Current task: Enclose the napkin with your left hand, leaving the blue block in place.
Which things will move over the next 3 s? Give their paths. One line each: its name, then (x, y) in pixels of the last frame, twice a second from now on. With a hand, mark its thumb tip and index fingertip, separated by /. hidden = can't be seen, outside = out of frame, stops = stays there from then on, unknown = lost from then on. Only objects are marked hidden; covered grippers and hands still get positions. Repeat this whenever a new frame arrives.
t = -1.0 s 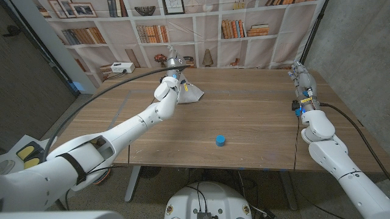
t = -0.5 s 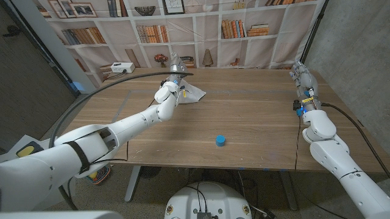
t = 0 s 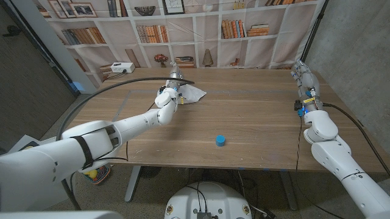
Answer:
left robot hand: (182, 79)/(180, 72) (183, 75)/(179, 61) (186, 68)/(178, 52) (186, 58)/(173, 42) (181, 51)/(167, 36) (173, 58)/(170, 46) (166, 64)/(172, 56)
right robot hand: (291, 72)/(297, 60) (291, 72)/(297, 60) (290, 72)/(297, 60) (288, 71)/(295, 59) (285, 71)/(291, 59) (281, 74)/(287, 62) (277, 77)/(283, 64)

